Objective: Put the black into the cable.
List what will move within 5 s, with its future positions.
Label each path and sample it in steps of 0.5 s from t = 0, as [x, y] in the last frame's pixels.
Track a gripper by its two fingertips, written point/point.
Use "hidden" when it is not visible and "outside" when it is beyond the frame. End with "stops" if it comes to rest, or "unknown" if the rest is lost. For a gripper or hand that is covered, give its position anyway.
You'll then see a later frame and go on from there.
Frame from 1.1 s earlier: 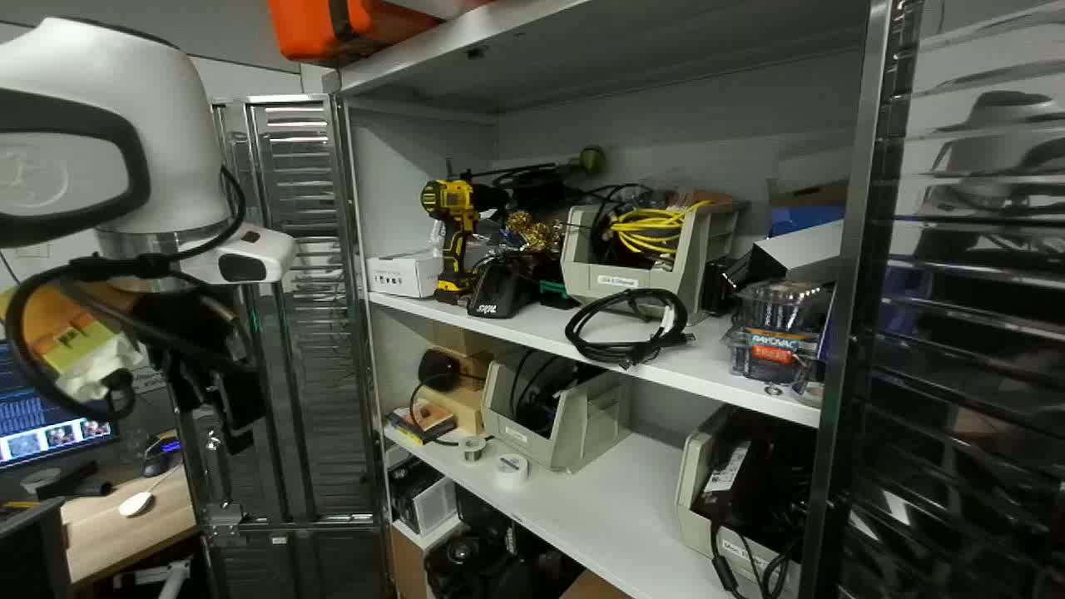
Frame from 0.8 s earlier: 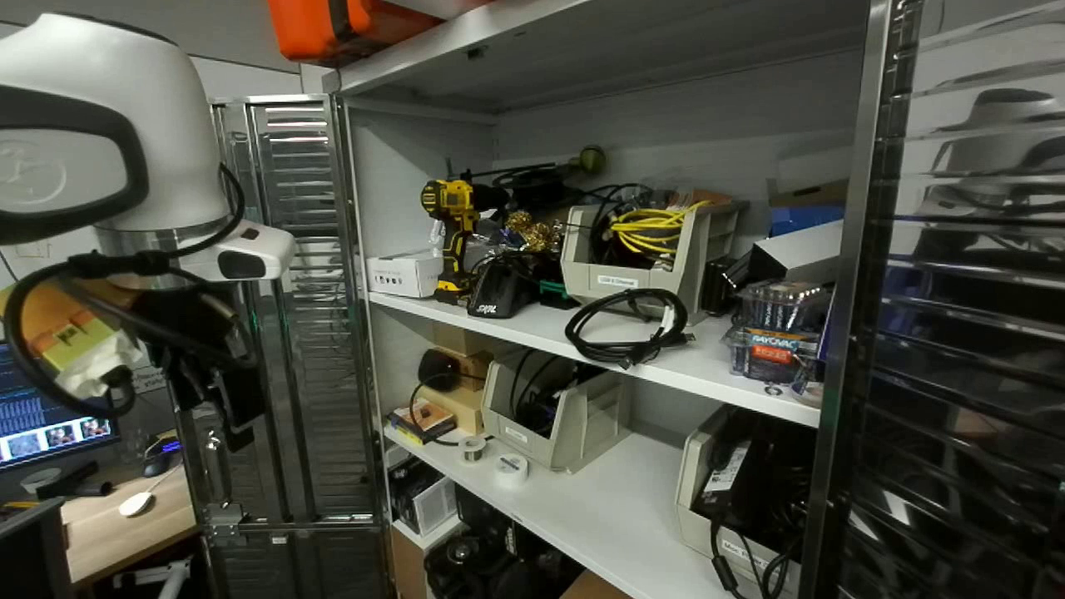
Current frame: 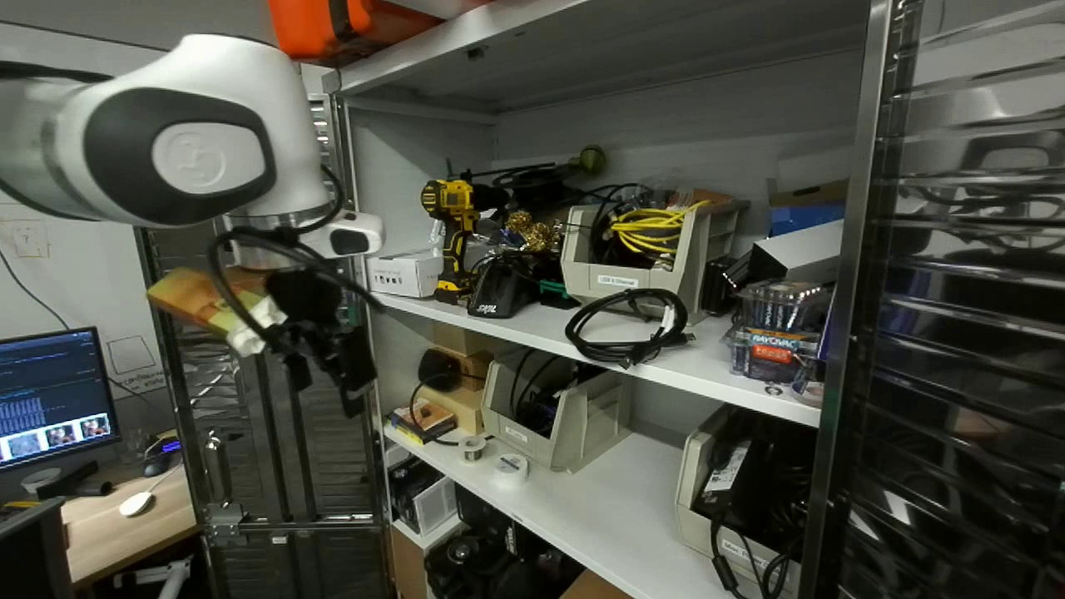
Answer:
coiled black cable: [627, 328] [627, 328] [627, 328] [627, 328] [627, 328] [613, 325] [594, 329] [594, 284] [600, 220] [618, 178] [628, 182]
gripper: [352, 411]/[303, 388] [484, 359]/[439, 345] [553, 301]/[511, 289] [589, 301]/[547, 290] [605, 323]/[564, 311] [584, 329]/[567, 324] [568, 332]/[563, 330] [534, 297]/[531, 295] [559, 227]/[556, 227] [587, 180]/[583, 180] [611, 173]/[607, 172]

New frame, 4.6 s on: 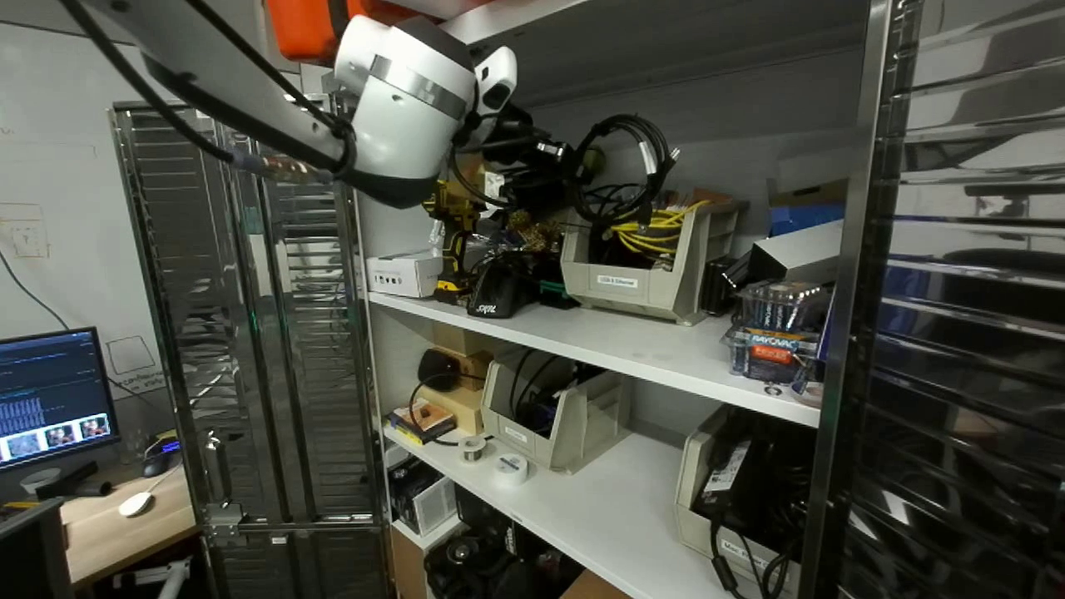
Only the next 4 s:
coiled black cable: [622, 170] [630, 185] [637, 201] [642, 213] stops
coiled yellow cable: [651, 231] [646, 234] [641, 237] [637, 240] stops
gripper: [590, 177]/[586, 177] [618, 176]/[614, 175] [627, 197]/[624, 196] [617, 219]/[612, 216] [634, 224]/[609, 216] [635, 195]/[598, 198] [569, 156]/[535, 174] [512, 192]/[478, 212] [412, 236]/[374, 251]

